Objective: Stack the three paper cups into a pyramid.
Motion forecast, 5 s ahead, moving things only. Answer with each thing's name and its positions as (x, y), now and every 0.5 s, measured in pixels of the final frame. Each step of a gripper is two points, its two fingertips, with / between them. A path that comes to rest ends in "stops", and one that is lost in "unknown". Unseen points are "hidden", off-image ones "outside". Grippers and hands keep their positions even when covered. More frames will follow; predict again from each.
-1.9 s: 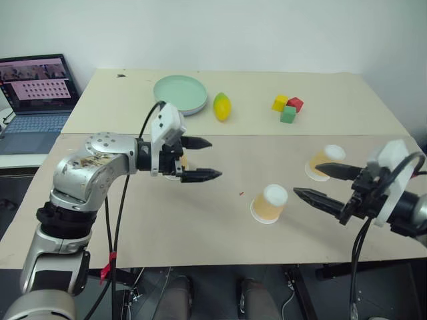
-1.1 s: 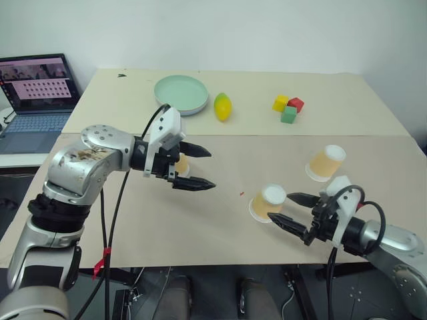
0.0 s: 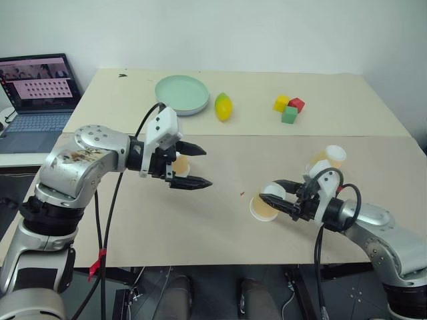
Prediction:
orange paper cup: (268, 202) (243, 171) (225, 169) (229, 170) (227, 170) stops
orange paper cup: (326, 163) (319, 161) (319, 161) (322, 162) (318, 161) (314, 159) (312, 158) (310, 158) (288, 162) (267, 166) (253, 169)
right gripper: (259, 195)/(273, 181) (233, 163)/(246, 150) (213, 163)/(225, 149) (248, 149)/(262, 133) (296, 154)/(316, 146) (325, 158)/(350, 155) (307, 151)/(330, 146) (303, 149)/(322, 143) (281, 154)/(299, 146) (259, 159)/(275, 148) (249, 161)/(263, 148)

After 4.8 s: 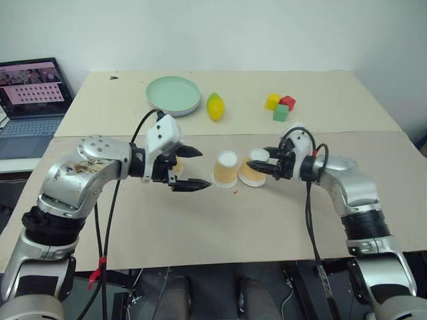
left gripper: (212, 184)/(203, 155) (211, 179)/(201, 151) (210, 173)/(198, 146) (187, 159)/(171, 136) (155, 151)/(131, 135) (162, 162)/(138, 147) (177, 157)/(155, 143) (185, 146)/(161, 133) (180, 135)/(155, 124) (180, 149)/(157, 138) (179, 153)/(159, 143)
right gripper: (246, 163)/(261, 149) (260, 156)/(273, 141) (277, 147)/(290, 129) (267, 141)/(276, 120) (240, 149)/(246, 125) (249, 159)/(256, 135) (255, 156)/(264, 131) (259, 153)/(270, 128) stops

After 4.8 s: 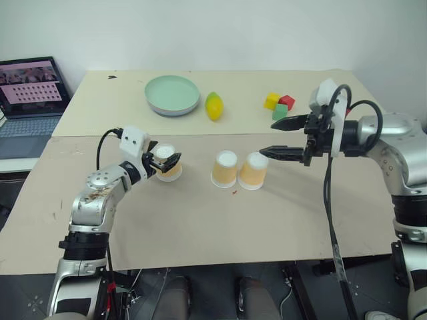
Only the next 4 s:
orange paper cup: (168, 162) (177, 136) (200, 104) (225, 120) (250, 136) (254, 141) (251, 143) (249, 143) (247, 143)
left gripper: (181, 153)/(158, 142) (188, 126)/(167, 115) (213, 94)/(191, 78) (240, 114)/(223, 95) (267, 133)/(255, 112) (272, 139)/(260, 117) (270, 142)/(258, 119) (252, 132)/(238, 110) (209, 105)/(189, 88)
right gripper: (259, 151)/(270, 127) (260, 153)/(272, 129) (263, 161)/(277, 138) (268, 168)/(285, 147) (274, 175)/(293, 155) (276, 175)/(294, 157) (276, 174)/(294, 155) (281, 173)/(300, 155) (295, 176)/(315, 159)

